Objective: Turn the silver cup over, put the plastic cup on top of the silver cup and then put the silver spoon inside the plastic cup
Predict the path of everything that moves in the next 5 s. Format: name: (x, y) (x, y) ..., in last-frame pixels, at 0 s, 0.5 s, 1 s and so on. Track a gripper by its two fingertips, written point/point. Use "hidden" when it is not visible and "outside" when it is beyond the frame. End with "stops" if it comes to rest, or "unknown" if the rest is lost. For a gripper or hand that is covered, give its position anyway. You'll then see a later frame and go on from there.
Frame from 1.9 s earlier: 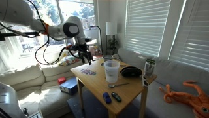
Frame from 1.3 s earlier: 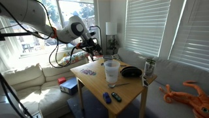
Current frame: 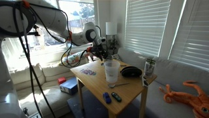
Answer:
silver cup: (108, 61) (107, 60) (106, 59) (105, 60) (104, 62) (103, 63) (103, 63) stops
gripper: (107, 61)/(102, 61) (104, 60)/(104, 60) (104, 60)/(104, 61) (103, 62)/(102, 63) (102, 63)/(97, 64) (98, 65)/(93, 65) (95, 66)/(89, 65) (93, 67)/(87, 65) (92, 62)/(87, 59) (98, 60)/(95, 56) (102, 62)/(100, 58)

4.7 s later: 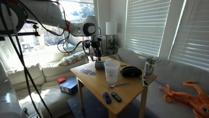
silver cup: (102, 65) (102, 64) (102, 64) (102, 64) (103, 63) (105, 60) (106, 58) (106, 58) (105, 59) (105, 60) (104, 61)
gripper: (100, 61)/(97, 57) (104, 62)/(102, 58) (106, 65)/(104, 60) (105, 67)/(104, 63) (106, 65)/(104, 61) (109, 60)/(106, 57) (110, 59)/(108, 57) (109, 58)/(107, 56) (108, 58)/(106, 57) (107, 58)/(105, 57) (106, 59)/(104, 58)

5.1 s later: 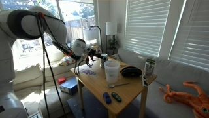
translucent plastic cup: (112, 71) (112, 71) (112, 71) (112, 71) (112, 71) (112, 71) (112, 71) (111, 67) (110, 62) (109, 57) (104, 45)
gripper: (106, 59)/(104, 58) (105, 56)/(103, 55) (105, 54)/(102, 52) (108, 56)/(105, 53) (109, 54)/(105, 52) (113, 58)/(108, 56) (116, 65)/(109, 62) (114, 71)/(109, 67) (111, 69)/(110, 68) (111, 56)/(110, 56) (105, 42)/(105, 42)

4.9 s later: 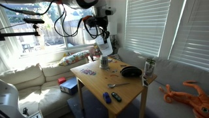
gripper: (106, 43)/(106, 43) (104, 43)/(104, 43) (104, 44)/(104, 43) (104, 45)/(104, 45) (105, 46)/(105, 46) (105, 47)/(105, 46) (106, 47)/(105, 44) (114, 37)/(112, 32) (120, 47)/(114, 42) (123, 72)/(116, 66) (123, 77)/(116, 70)

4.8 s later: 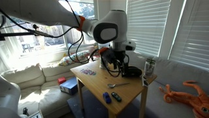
silver spoon: (118, 85) (118, 85) (118, 85) (118, 86) (119, 84) (118, 65) (116, 48) (115, 40) (110, 31) (107, 31) (107, 34)
gripper: (123, 77)/(116, 70) (124, 83)/(117, 76) (124, 90)/(119, 82) (123, 89)/(121, 85) (122, 86)/(121, 85) (121, 68)/(121, 67) (116, 46)/(116, 46) (117, 42)/(117, 42) (112, 28)/(111, 27) (108, 30)/(107, 30) (109, 34)/(108, 34)

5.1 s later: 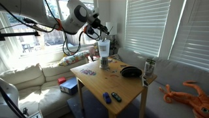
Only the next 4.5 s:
silver spoon: (107, 34) (107, 35) (106, 37) (106, 41) (105, 43) (105, 48) stops
gripper: (109, 34)/(108, 34) (109, 34)/(108, 34) (108, 37)/(107, 37) (107, 40)/(107, 40) (107, 42)/(106, 42) (107, 44)/(106, 43) (107, 44)/(105, 43) (107, 44)/(105, 43) (107, 43)/(105, 41) (107, 41)/(106, 41)

